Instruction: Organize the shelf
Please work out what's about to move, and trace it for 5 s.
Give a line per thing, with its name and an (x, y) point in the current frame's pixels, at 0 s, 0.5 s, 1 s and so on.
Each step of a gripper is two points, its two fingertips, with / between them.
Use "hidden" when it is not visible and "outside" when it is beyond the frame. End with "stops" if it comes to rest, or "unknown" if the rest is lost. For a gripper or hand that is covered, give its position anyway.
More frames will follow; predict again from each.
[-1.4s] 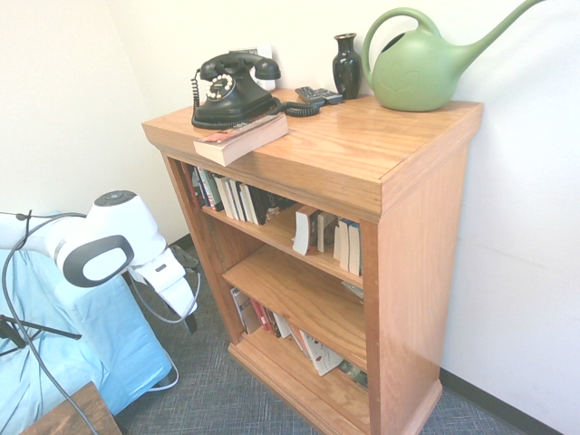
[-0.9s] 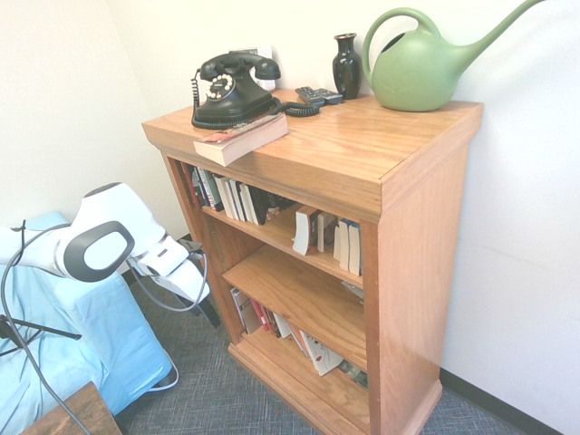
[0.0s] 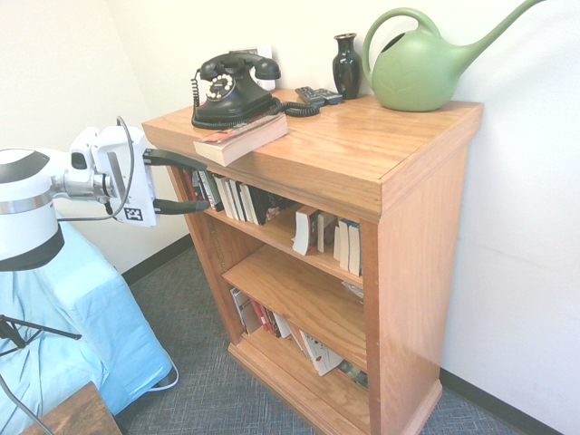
red and black paperback book: (241, 138) (241, 138) (241, 138) (241, 138) (241, 138) (242, 138) (239, 138) (218, 135) (202, 144) (191, 180) (204, 218)
gripper: (205, 178)/(206, 211) (184, 136)/(198, 174) (185, 138)/(196, 174) (204, 124)/(213, 160) (211, 120)/(220, 156) (213, 133)/(217, 150) (213, 140)/(214, 145) (184, 132)/(185, 137) (167, 138)/(167, 142) (157, 174)/(157, 177) (178, 222)/(175, 223)

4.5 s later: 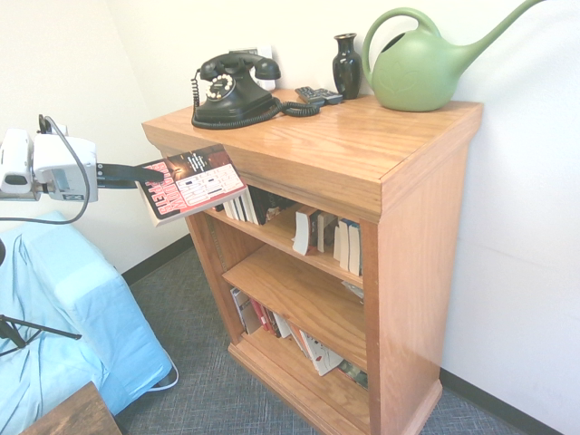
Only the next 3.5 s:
red and black paperback book: (190, 184) (206, 222) (221, 234) (236, 228) (251, 222) (265, 216) (273, 212) (276, 209)
gripper: (158, 179)/(157, 181) (180, 224)/(178, 225) (202, 226)/(199, 226) (218, 228)/(215, 229) (237, 215)/(234, 215) (255, 209)/(251, 208) (261, 207)/(257, 207) (267, 204)/(255, 203)

